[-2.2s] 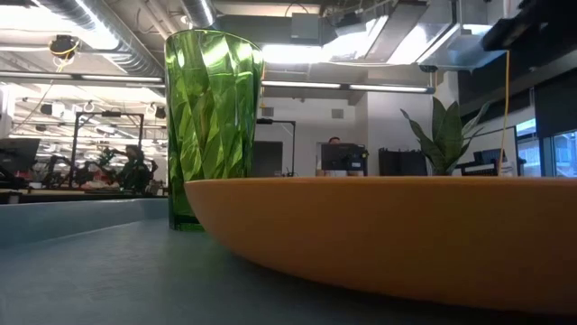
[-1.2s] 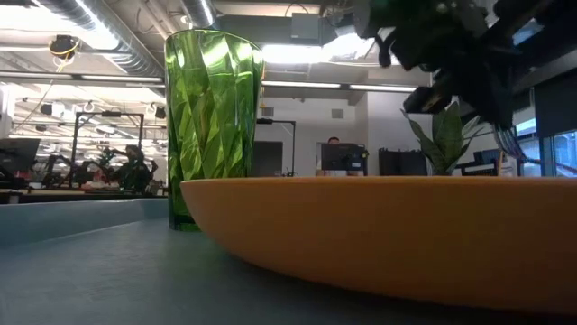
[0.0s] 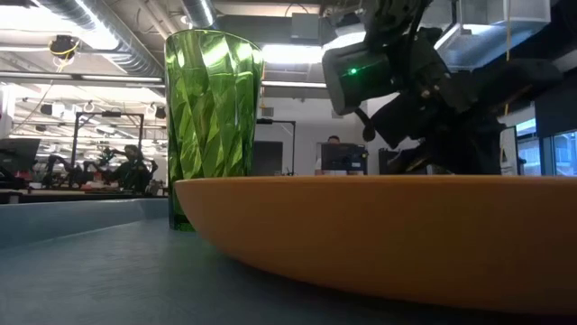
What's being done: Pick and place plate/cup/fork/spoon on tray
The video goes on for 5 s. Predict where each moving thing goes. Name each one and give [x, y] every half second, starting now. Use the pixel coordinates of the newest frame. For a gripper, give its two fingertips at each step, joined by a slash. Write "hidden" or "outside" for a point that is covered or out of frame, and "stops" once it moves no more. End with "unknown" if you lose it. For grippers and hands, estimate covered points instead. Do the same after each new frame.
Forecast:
robot's right gripper: [500, 205]/[500, 205] [488, 207]/[487, 208] [487, 207]/[484, 209] [488, 197]/[485, 199] [479, 185]/[475, 186] [471, 188]/[468, 189] [480, 202]/[477, 203] [477, 203]/[472, 204] [478, 203]/[476, 203] [489, 200]/[481, 202] [438, 132]/[433, 136]

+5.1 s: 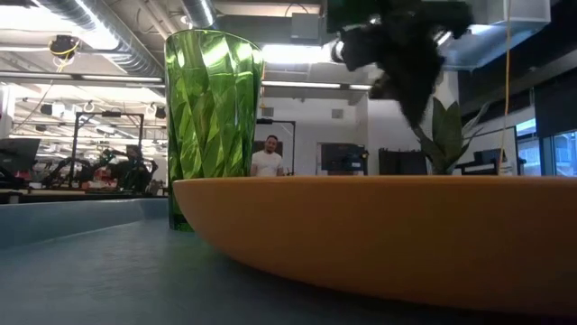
green faceted cup: [213, 128] [213, 128] [211, 129] [209, 130] [208, 133] [211, 138] [210, 143] [207, 144] [208, 146] [199, 152] [185, 161]
orange plate: [408, 237] [408, 237] [408, 237] [408, 237] [411, 237] [417, 237] [421, 237] [422, 237] [424, 237] stops
robot's left gripper: outside outside [97, 75]/[97, 75] [107, 165]/[107, 165] [116, 157]/[116, 157] [155, 137]/[155, 137] [174, 134]/[174, 134] [172, 133]/[172, 133] [178, 133]/[178, 133] [182, 131]/[182, 131] [197, 129]/[197, 129]
robot's right gripper: [416, 125]/[413, 128] [381, 117]/[382, 119] [484, 141]/[483, 143] [532, 194]/[532, 194] [517, 193]/[516, 193] [517, 192]/[516, 193] [494, 175]/[493, 175] [376, 60]/[374, 64] [335, 14]/[328, 33] [274, 35]/[274, 50] [231, 62]/[237, 73]

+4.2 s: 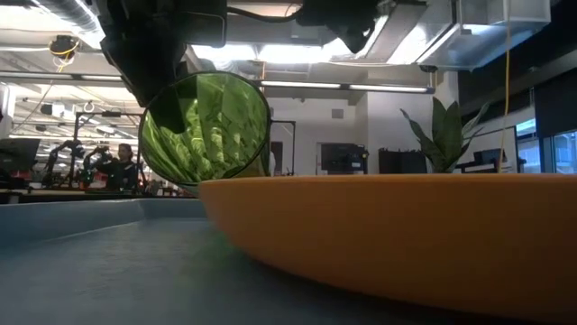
green faceted cup: [208, 146] [194, 155] [179, 164] [164, 173] [166, 173] [166, 173] [168, 174] [177, 175] [179, 175] [184, 175] [190, 175]
robot's left gripper: [179, 132]/[179, 132] [186, 131]/[186, 131] [198, 128]/[198, 128] [186, 76]/[186, 76] outside outside [86, 21]/[61, 8] [88, 104]/[62, 107] [110, 95]/[91, 99] [127, 102]/[111, 107] [134, 128]/[119, 135]
robot's right gripper: [300, 2]/[296, 21] [249, 49]/[253, 61] [232, 62]/[238, 72] [240, 70]/[245, 80] [264, 47]/[266, 56] [263, 40]/[266, 51] [275, 21]/[278, 34] [304, 8]/[306, 21] [307, 4]/[309, 18] stops

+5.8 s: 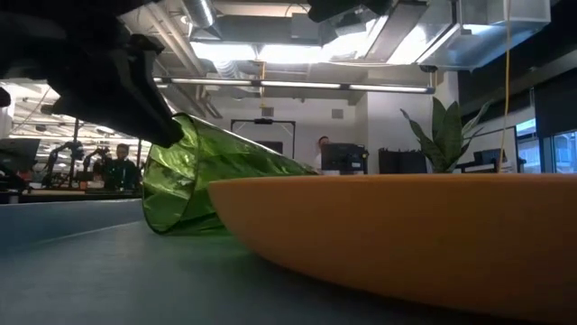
green faceted cup: [230, 181] [251, 168] [211, 102] [171, 48] [153, 45] [153, 94] [142, 117] [98, 80] [63, 50] hidden hidden
orange plate: [431, 237] [487, 212] [509, 194] stops
robot's left gripper: [182, 138]/[175, 144] [187, 155]/[187, 156] [172, 92]/[171, 92] outside [141, 18]/[141, 18] [155, 65]/[155, 65] [150, 85]/[150, 85] [156, 31]/[156, 31] outside outside outside
robot's right gripper: [309, 7]/[311, 21] [323, 21]/[323, 32] [325, 24]/[324, 34] [330, 29]/[327, 38] outside outside outside outside stops

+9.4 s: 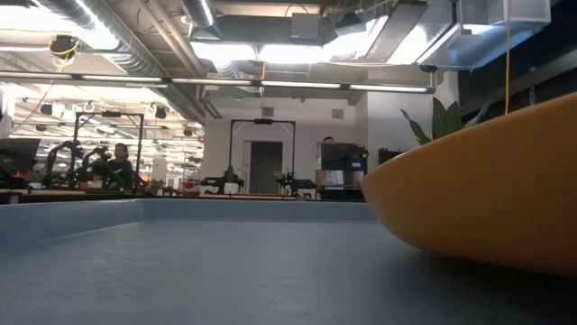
orange plate: [508, 193] [500, 179] [443, 222] [407, 231] [379, 227] stops
robot's left gripper: outside outside outside outside outside outside outside outside outside [10, 57]/[8, 57] [129, 25]/[129, 25]

